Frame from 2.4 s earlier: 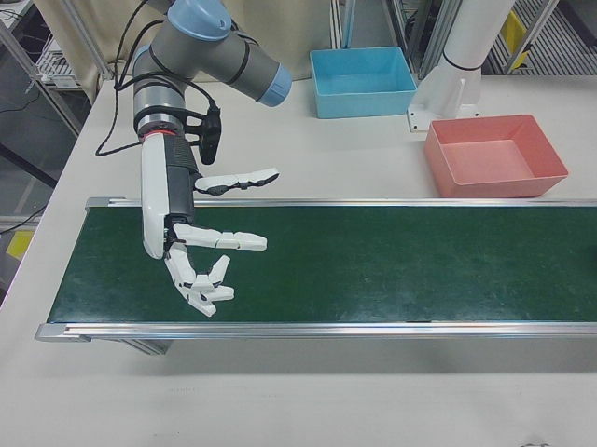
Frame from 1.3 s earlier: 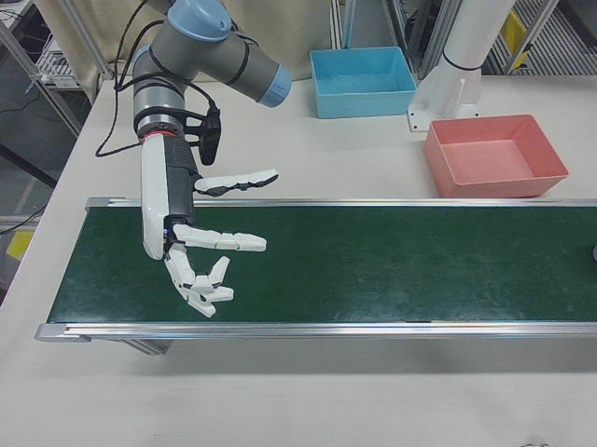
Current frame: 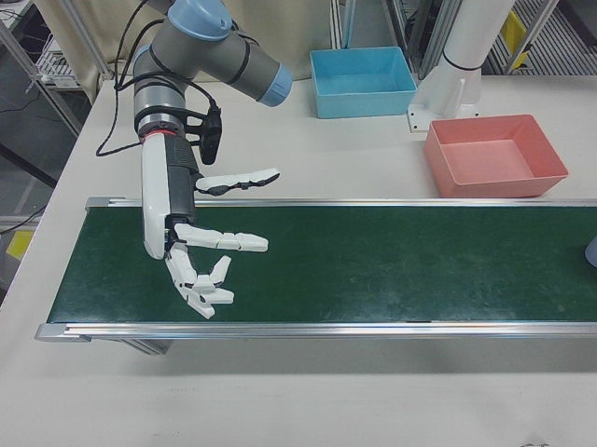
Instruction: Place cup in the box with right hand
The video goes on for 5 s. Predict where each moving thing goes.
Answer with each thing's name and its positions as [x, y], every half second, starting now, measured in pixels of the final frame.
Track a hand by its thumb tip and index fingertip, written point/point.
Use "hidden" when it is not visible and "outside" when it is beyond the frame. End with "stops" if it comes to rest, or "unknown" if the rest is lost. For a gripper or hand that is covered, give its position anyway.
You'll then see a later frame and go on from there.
blue plastic cup: [595, 250] [595, 250] [594, 249] [593, 249] [592, 248] [591, 247] [590, 246] [589, 245] stops

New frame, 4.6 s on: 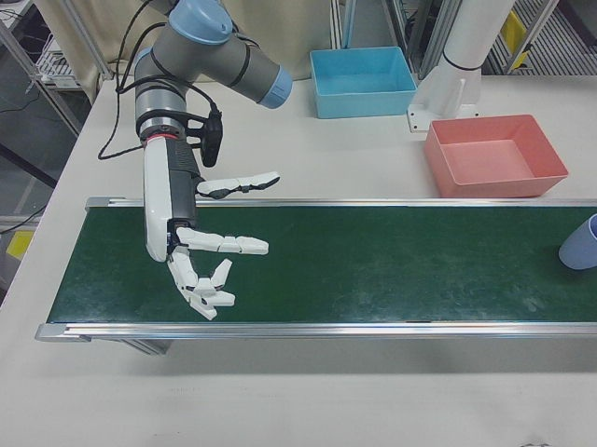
blue plastic cup: [587, 243] [585, 242] [584, 242] [583, 241] [580, 241] [577, 241] [575, 241] [572, 241] [569, 241] stops
five-fingered robot hand: [279, 176]/[269, 248] [282, 172]/[272, 246] [285, 168]/[274, 244] [290, 165]/[281, 243] [319, 171]/[318, 256] [347, 178]/[355, 268] [360, 198]/[366, 283] [365, 225]/[366, 300] [355, 218]/[354, 293] [385, 215]/[386, 293] [437, 207]/[446, 285]

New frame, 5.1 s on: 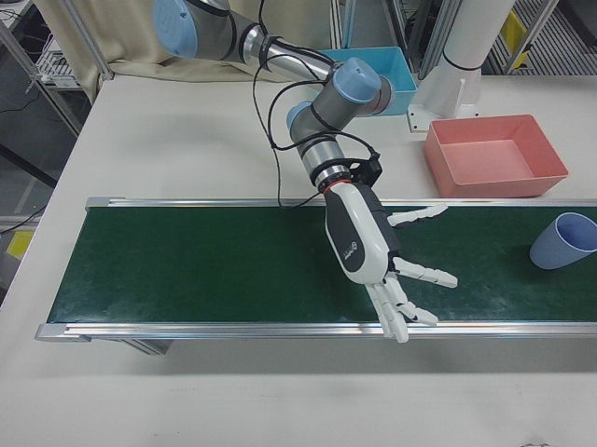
blue plastic cup: [564, 241] [562, 241] [560, 240] [558, 240] [555, 240] [552, 240] [549, 240] [546, 240] [542, 240] [539, 240] [536, 240]
five-fingered robot hand: [447, 206]/[457, 283] [477, 211]/[491, 286] [506, 216]/[523, 288] [507, 213]/[525, 285] [508, 210]/[527, 283] [508, 209]/[528, 281] [509, 209]/[527, 281] [509, 210]/[527, 281] [510, 209]/[529, 281] stops

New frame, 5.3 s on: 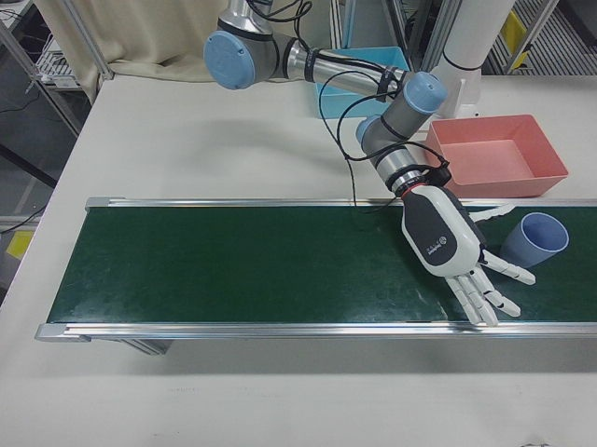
blue plastic cup: [534, 240] [531, 240] [528, 240] [525, 240] [523, 240] [520, 239] [517, 238] [516, 237] [515, 233] [515, 228] [521, 187]
five-fingered robot hand: [515, 206]/[534, 280] [515, 206]/[534, 280] [514, 206]/[533, 279] [515, 206]/[533, 278] [516, 207]/[535, 277] [518, 207]/[536, 276] [518, 205]/[537, 273] [520, 204]/[538, 269] [523, 204]/[539, 264] [525, 203]/[540, 257] [530, 163]/[548, 213]

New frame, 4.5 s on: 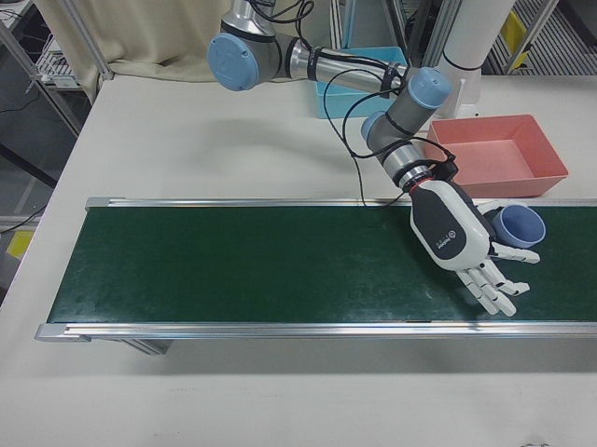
blue plastic cup: [515, 230] [521, 189] [526, 148] [526, 128] [521, 124] [518, 121] [494, 131] [469, 141] [449, 149] stops
five-fingered robot hand: [525, 205]/[539, 259] [529, 165]/[547, 215] [534, 125]/[555, 170] [532, 105]/[554, 146] [525, 102]/[550, 140] [518, 101]/[547, 137] [517, 96]/[549, 137] [516, 91]/[551, 137] [502, 97]/[536, 145] [449, 137]/[470, 177] [396, 177]/[403, 209]

